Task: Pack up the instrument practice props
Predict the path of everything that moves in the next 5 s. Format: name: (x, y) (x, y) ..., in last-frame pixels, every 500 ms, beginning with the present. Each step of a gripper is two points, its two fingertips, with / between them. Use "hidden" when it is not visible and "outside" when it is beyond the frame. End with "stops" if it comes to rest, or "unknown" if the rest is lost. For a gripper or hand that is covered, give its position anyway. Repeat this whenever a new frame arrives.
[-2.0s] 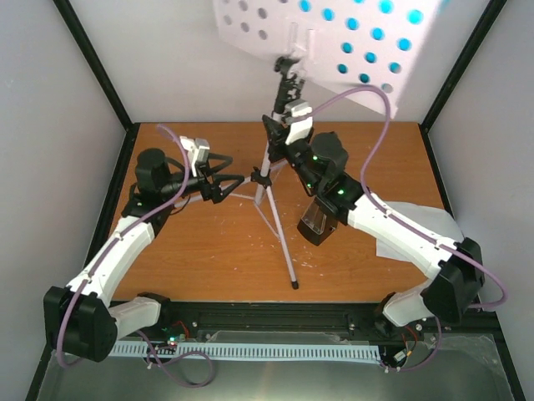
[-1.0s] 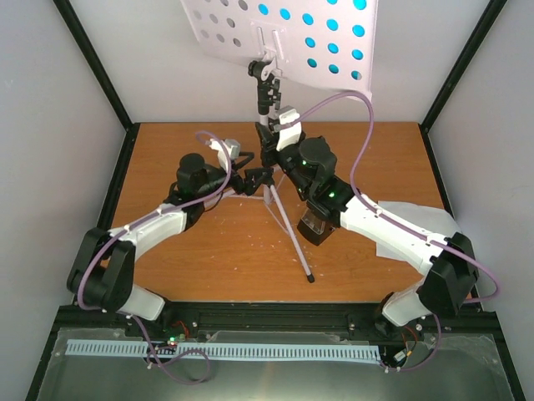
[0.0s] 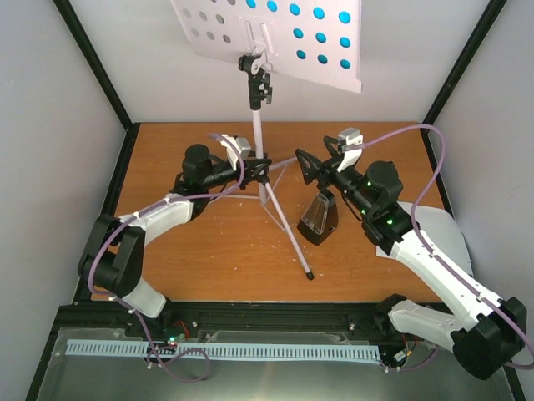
pink perforated music stand: (257, 94) (242, 105) (241, 116) (244, 119) (250, 121) (262, 116) (257, 105) (250, 94) stops
blue sheet music: (305, 25) (285, 28) (288, 32) (293, 36) (294, 50) (274, 62) (245, 50) (227, 40) stops
black metronome: (318, 218) (318, 218) (318, 218) (321, 223) (328, 226) (334, 228) stops
robot's left gripper: (266, 155)/(269, 160) (259, 178)/(260, 182) (257, 191)/(257, 196) (259, 196)/(259, 201) (251, 174)/(258, 202) (202, 146)/(226, 165) (176, 147)/(204, 153) (172, 155)/(200, 159) (174, 163)/(200, 168) (174, 158)/(200, 166) (154, 92)/(176, 113)
robot's right gripper: (296, 151)/(323, 139) (272, 152)/(280, 130) (238, 163)/(237, 144) (228, 162)/(227, 155) (231, 153)/(233, 148) (250, 124)/(255, 120) (250, 103)/(257, 101) (249, 90)/(255, 90) (246, 125)/(258, 124) (246, 146)/(280, 138) (271, 135)/(301, 122)

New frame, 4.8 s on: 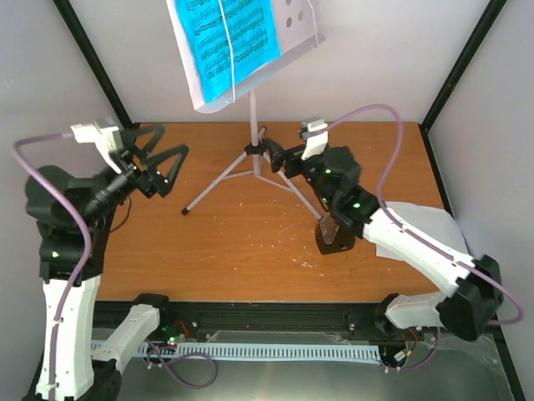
pink perforated music stand: (251, 94) (251, 94) (251, 94) (251, 95) (252, 95) (259, 94) (286, 89) stops
blue sheet music: (228, 42) (228, 42) (227, 42) (225, 42) (223, 44) (225, 43) (247, 37) stops
black metronome: (335, 229) (335, 229) (335, 229) (335, 229) (336, 230) (339, 235) (345, 246) stops
robot's left gripper: (163, 125)/(187, 144) (165, 64)/(182, 77) (183, 83)/(191, 87) (191, 90)/(192, 91) (194, 99)/(195, 100) (192, 95)/(193, 96) (202, 76)/(202, 77) (187, 66)/(203, 84) (186, 68)/(198, 80) (189, 69)/(200, 75) (189, 66)/(200, 73)
robot's right gripper: (266, 140)/(300, 129) (262, 109)/(286, 97) (268, 153)/(286, 143) (259, 140)/(273, 129) (245, 106)/(255, 95) (253, 106)/(256, 102) (278, 104)/(284, 102) (275, 120)/(303, 110) (291, 130)/(314, 121) (279, 92)/(295, 83) (289, 62)/(305, 61)

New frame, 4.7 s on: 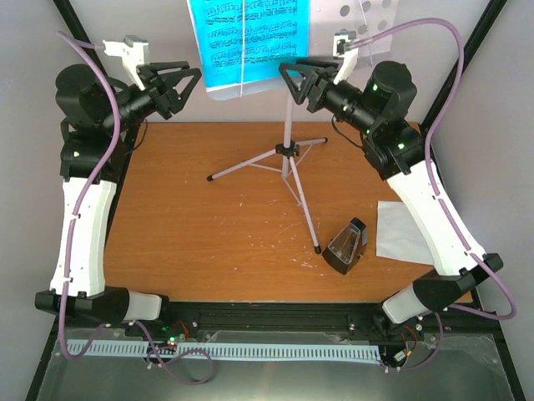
robot's left gripper: (188, 65)/(199, 72) (190, 67)/(201, 74) (191, 69)/(202, 76) (191, 70)/(203, 77) (186, 65)/(202, 75) (199, 71)/(207, 75) (203, 73)/(203, 73) (199, 72)/(199, 72) (200, 73)/(200, 73) stops
robot's right gripper: (281, 67)/(297, 63) (291, 63)/(304, 63) (295, 57)/(310, 57) (294, 60)/(300, 60) (293, 59)/(294, 59) (291, 60)/(292, 60) (289, 63)/(293, 63) (295, 59)/(309, 56) (246, 48)/(255, 44) (242, 34)/(245, 31) (240, 32)/(240, 31)

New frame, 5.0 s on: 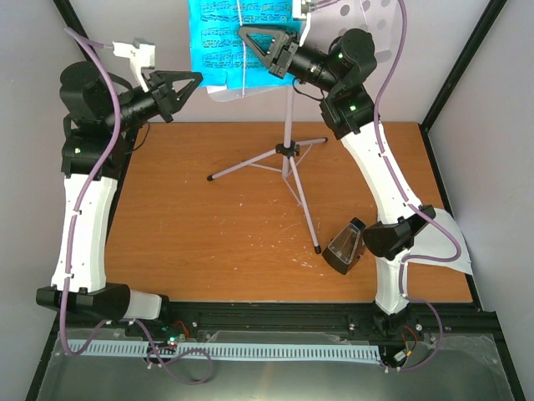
blue sheet music: (245, 41) (215, 44) (156, 55) (180, 142) (191, 159) (202, 174) (211, 183) (209, 190) (201, 202) (205, 225) (205, 225)
robot's left gripper: (200, 76)/(200, 76) (165, 67)/(165, 67) (82, 75)/(82, 75) (140, 170)/(140, 170) (166, 210)/(167, 209) (171, 203)/(171, 203) (176, 193)/(176, 193) (178, 219)/(178, 219) (161, 221)/(161, 221) (143, 231)/(157, 206) (201, 187)/(217, 179)
robot's right gripper: (240, 32)/(240, 31) (239, 31)/(240, 31) (240, 30)/(241, 30) (241, 42)/(249, 32) (262, 78)/(278, 54) (308, 122)/(339, 106) (329, 167)/(363, 165) (338, 174)/(373, 176) (335, 175)/(370, 176) (322, 169)/(355, 170) (336, 155)/(364, 164)

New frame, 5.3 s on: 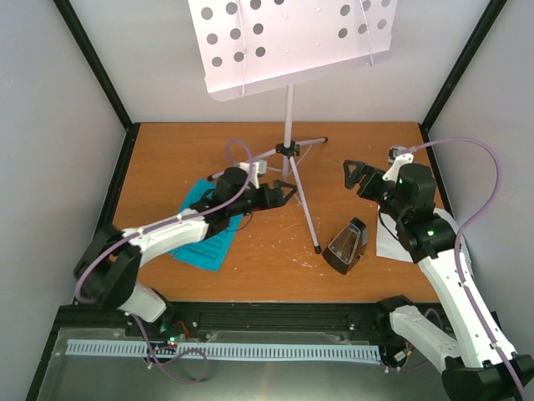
pink perforated music stand: (289, 88) (289, 88) (288, 88) (286, 89) (286, 89) (286, 89) (279, 94) (267, 101) (263, 106) stops
robot's left gripper: (275, 192)/(294, 187) (290, 189)/(311, 184) (295, 186)/(306, 185) (280, 189)/(283, 189) (282, 188)/(299, 188) (294, 188)/(305, 186) (295, 189)/(298, 189) (268, 206)/(271, 206) (266, 207)/(273, 211) (263, 199)/(269, 202) (264, 198)/(267, 199)
robot's right gripper: (346, 162)/(374, 172) (349, 172)/(377, 183) (351, 171)/(381, 182) (349, 172)/(379, 184) (349, 172)/(377, 185) (355, 172)/(383, 185) (351, 178)/(379, 191) (319, 181)/(342, 175) (289, 176)/(302, 175) (276, 172)/(282, 171) (273, 176)/(276, 175)

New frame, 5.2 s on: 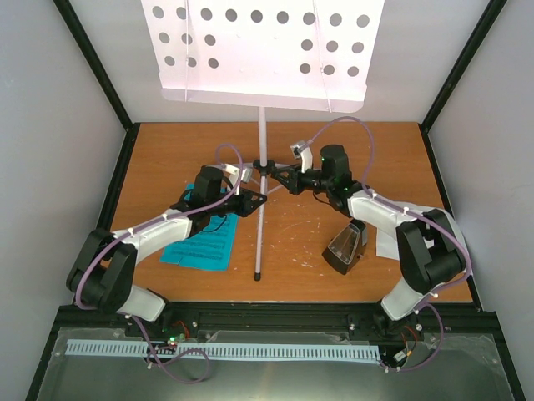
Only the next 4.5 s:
robot's right gripper: (272, 175)/(273, 174) (269, 177)/(271, 175) (267, 182)/(286, 160) (282, 166)/(303, 168) (275, 161)/(281, 183) (272, 161)/(274, 177) (270, 170)/(270, 173) (270, 171)/(270, 173) (271, 176)/(272, 176) (273, 184)/(281, 176)

